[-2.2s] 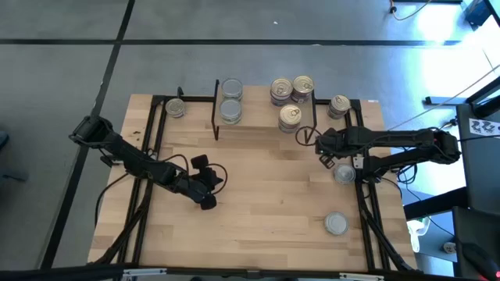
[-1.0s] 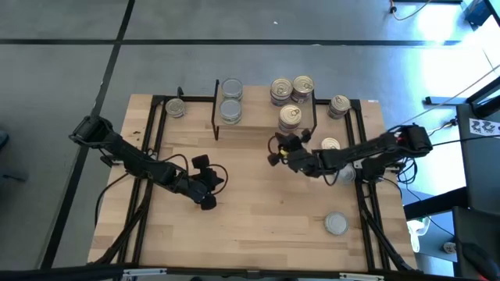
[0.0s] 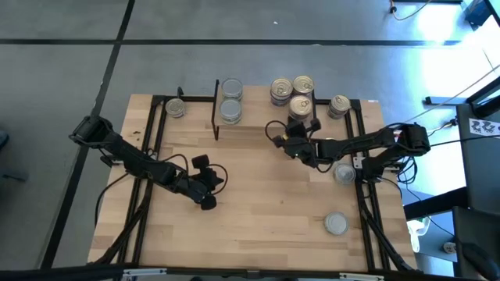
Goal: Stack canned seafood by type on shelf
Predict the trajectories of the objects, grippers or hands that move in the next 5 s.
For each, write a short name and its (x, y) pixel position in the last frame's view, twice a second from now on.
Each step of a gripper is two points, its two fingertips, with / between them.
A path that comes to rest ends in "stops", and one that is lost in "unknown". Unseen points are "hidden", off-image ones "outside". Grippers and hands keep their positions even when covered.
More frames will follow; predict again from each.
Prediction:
gold pull-tab can: (330, 147) (330, 147) (330, 147) hidden hidden hidden (262, 180) stops
robot's left gripper: (223, 180)/(223, 180) (223, 180)/(223, 181) (224, 180)/(224, 181) (224, 180)/(224, 181) (224, 180)/(224, 181) (224, 180)/(224, 181) (224, 180)/(224, 181) (229, 179)/(229, 179) (244, 168)/(247, 177) (254, 177)/(255, 185) (252, 177)/(253, 181)
robot's right gripper: (289, 117)/(289, 117) (281, 124)/(281, 123) (305, 165)/(305, 165) (332, 147)/(332, 147) (330, 146)/(330, 146) (297, 172)/(297, 172) (272, 181)/(272, 181) (258, 180)/(259, 179) (278, 184)/(278, 183) (281, 179)/(281, 179) (281, 179)/(281, 179)

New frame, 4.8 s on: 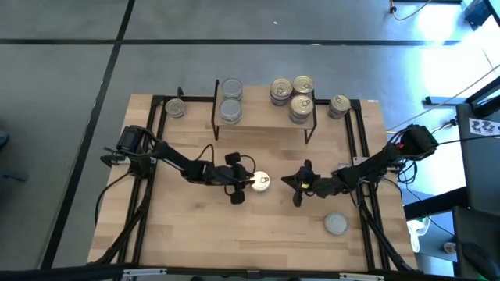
robot's right gripper: (281, 179)/(281, 179) (281, 178)/(282, 178) (279, 185)/(280, 181) (273, 195)/(270, 182) (271, 188)/(263, 177) (269, 186)/(261, 177) (267, 184)/(260, 175) (267, 186)/(260, 176) (266, 188)/(258, 180) (262, 187)/(255, 179) (261, 184)/(256, 179)

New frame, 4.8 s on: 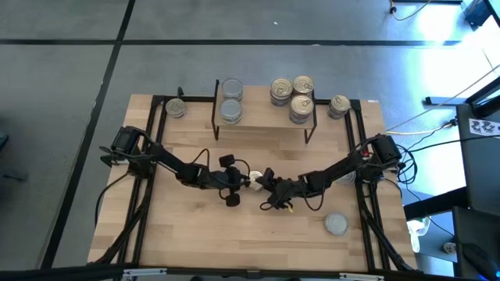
gold pull-tab can: (255, 180) (254, 182) (258, 163) (266, 133) (276, 117) stops
robot's left gripper: (247, 180)/(247, 184) (244, 182)/(244, 185) (228, 177)/(228, 180) (218, 178)/(218, 182) (215, 177)/(216, 181) (216, 177)/(216, 181) (216, 177)/(216, 181) (217, 178)/(218, 181) (220, 178)/(220, 181) (220, 178)/(220, 181) (219, 160)/(221, 168)
robot's right gripper: (261, 185)/(256, 179) (260, 186)/(256, 180) (261, 172)/(261, 163) (267, 142)/(270, 134) (276, 125)/(279, 116) (277, 124)/(281, 113) (271, 127)/(277, 112) (280, 166)/(283, 149) (306, 182)/(311, 167) (310, 170)/(314, 161) (280, 181)/(282, 171)

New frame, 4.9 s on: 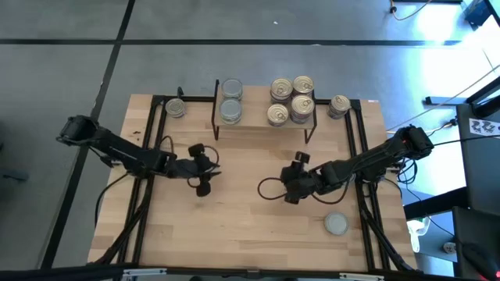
robot's left gripper: (220, 168)/(221, 173) (190, 127)/(198, 136) (174, 107)/(184, 112) (176, 106)/(178, 107) (177, 105)/(178, 105) (176, 106)/(176, 106) (176, 108)/(176, 108) (177, 113)/(177, 113) (181, 129)/(181, 129) (187, 150)/(187, 150) (209, 173)/(209, 173)

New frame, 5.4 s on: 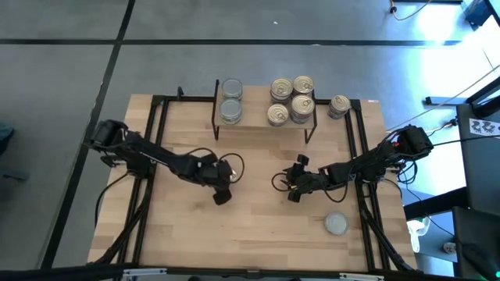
gold pull-tab can: (227, 175) (246, 184) (256, 189) (256, 190) (255, 190) (255, 190) (258, 190) stops
robot's left gripper: (225, 182)/(225, 182) (246, 193)/(246, 193) (260, 194)/(260, 194) (247, 185)/(247, 197) (237, 193)/(237, 204) (234, 192)/(235, 203) (234, 192)/(235, 203) (241, 189)/(240, 201) (251, 182)/(247, 196) (253, 188)/(245, 198) (255, 186)/(247, 193)
robot's right gripper: (280, 180)/(283, 171) (280, 180)/(282, 171) (278, 182)/(280, 173) (269, 192)/(269, 182) (263, 193)/(263, 181) (261, 192)/(261, 186) (264, 192)/(264, 187) stops

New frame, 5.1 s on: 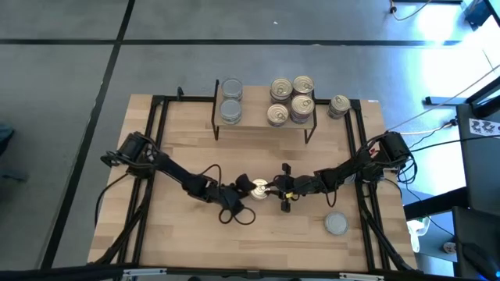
gold pull-tab can: (260, 189) (260, 189) (260, 188) (262, 172) (266, 140) (274, 118) (279, 110) stops
robot's left gripper: (256, 186)/(248, 194) (259, 189)/(252, 196) (259, 191)/(255, 196) (260, 176)/(259, 184) (264, 144)/(265, 153) (273, 120)/(274, 130) (278, 111)/(277, 120) (275, 108)/(274, 118) (275, 105)/(276, 119) (276, 108)/(278, 123) (269, 109)/(273, 124)
robot's right gripper: (266, 191)/(266, 186) (266, 191)/(266, 186) (266, 191)/(267, 186) (281, 185)/(282, 180) stops

